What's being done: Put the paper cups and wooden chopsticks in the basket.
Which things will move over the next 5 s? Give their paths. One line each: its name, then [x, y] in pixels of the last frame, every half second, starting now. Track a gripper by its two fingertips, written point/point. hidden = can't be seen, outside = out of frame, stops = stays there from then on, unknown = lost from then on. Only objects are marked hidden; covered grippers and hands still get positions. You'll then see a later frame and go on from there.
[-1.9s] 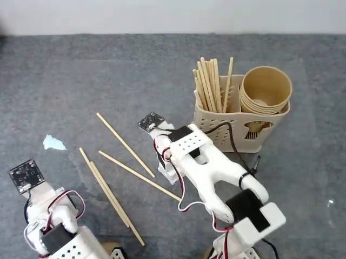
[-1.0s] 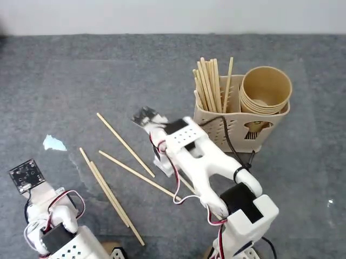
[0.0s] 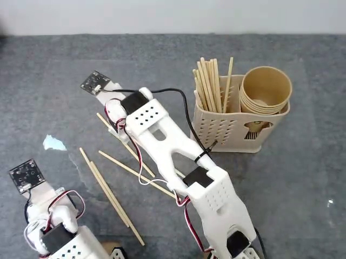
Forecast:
wooden chopstick: [152, 149] [149, 149] [147, 149] hidden [132, 144] [146, 112] [187, 72] [213, 53] [225, 56] [224, 85] [224, 95]
wooden chopstick: [126, 145] hidden hidden [127, 147] [128, 142] [143, 111] [185, 73] [211, 54] [222, 56] [219, 87] [219, 96]
right gripper: [125, 131]/[129, 128] [124, 142]/[132, 134] [123, 152]/[135, 140] [127, 153]/[134, 147] [129, 146]/[133, 142] [145, 118]/[150, 115] [186, 85]/[194, 81] [209, 53]/[219, 50] [218, 34]/[230, 32] [215, 60]/[235, 58] [183, 109]/[200, 103]

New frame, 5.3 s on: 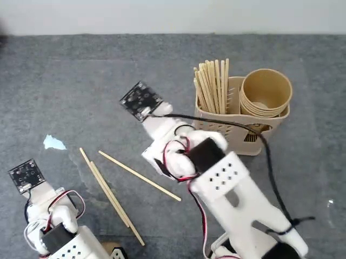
wooden chopstick: [139, 176] hidden hidden [138, 176] [141, 180] [145, 146] [201, 73] [238, 53] [239, 62] [218, 93] [212, 100]
right gripper: [158, 144]/[171, 135] [138, 165]/[148, 155] [126, 179]/[135, 167] [131, 175]/[135, 171] [131, 176]/[134, 173] [134, 140]/[139, 136] [196, 65]/[203, 63] [235, 49]/[243, 49] [237, 55]/[251, 54] [214, 96]/[220, 95] [220, 147]/[224, 147]

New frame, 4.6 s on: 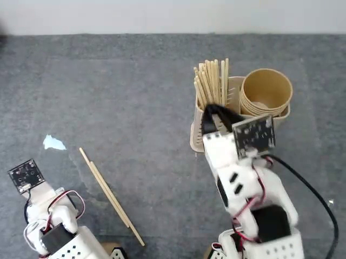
wooden chopstick: [117, 203] [117, 203] [117, 203] [117, 203] [117, 203] [113, 207] [109, 210] [110, 197] [129, 141] [165, 76] [193, 56]
wooden chopstick: [104, 187] [104, 187] [104, 187] [104, 187] [104, 187] [101, 189] [98, 191] stops
left gripper: [59, 196]/[63, 194] [54, 189]/[58, 187] [48, 172]/[51, 170] [54, 154]/[61, 152] [79, 165]/[97, 162] [84, 167]/[96, 165] [89, 170]/[95, 169] [94, 155]/[98, 154] [108, 100]/[113, 98] [139, 36]/[144, 34] [169, 2]/[174, 0]
right gripper: [208, 106]/[212, 105] [221, 152]/[226, 152] [228, 176]/[231, 175] [227, 179]/[231, 179] [227, 179]/[231, 179] [227, 179]/[231, 179] [227, 179]/[231, 179] [227, 179]/[231, 179] [227, 179]/[231, 179] [227, 179]/[231, 179] [230, 179]/[234, 178]

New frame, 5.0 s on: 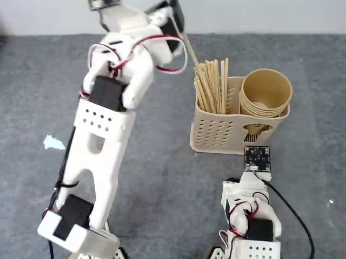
wooden chopstick: [193, 56] [208, 101] stops
wooden chopstick: [99, 191] [99, 191] [99, 191] [99, 191] [99, 191] [98, 191] [102, 176] [128, 114] [171, 58] [188, 51] [201, 72]
left gripper: [169, 2]/[174, 0] [175, 30]/[209, 29] [88, 84]/[111, 80] [71, 158]/[97, 154] [83, 166]/[105, 164] [89, 169]/[103, 168] [92, 150]/[96, 148] [112, 85]/[116, 83] [148, 18]/[153, 16] [171, 15]/[177, 13] [183, 27]/[196, 26]

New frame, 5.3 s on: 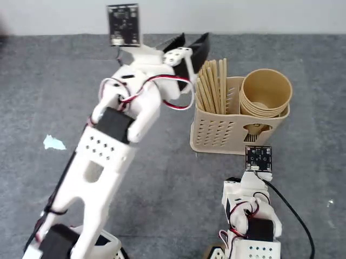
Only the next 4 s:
left gripper: [183, 33]/[208, 33] [129, 63]/[144, 61] [104, 112]/[108, 112] [108, 137]/[112, 137] [104, 149]/[108, 149] [103, 158]/[106, 158] [103, 172]/[107, 172] [104, 176]/[107, 176] [104, 176]/[107, 176]
right gripper: [231, 178]/[235, 178] [231, 179]/[235, 178] [229, 181]/[233, 181] [226, 183]/[230, 182] [226, 183]/[229, 183] [222, 186]/[226, 185] [216, 189]/[220, 188] stops

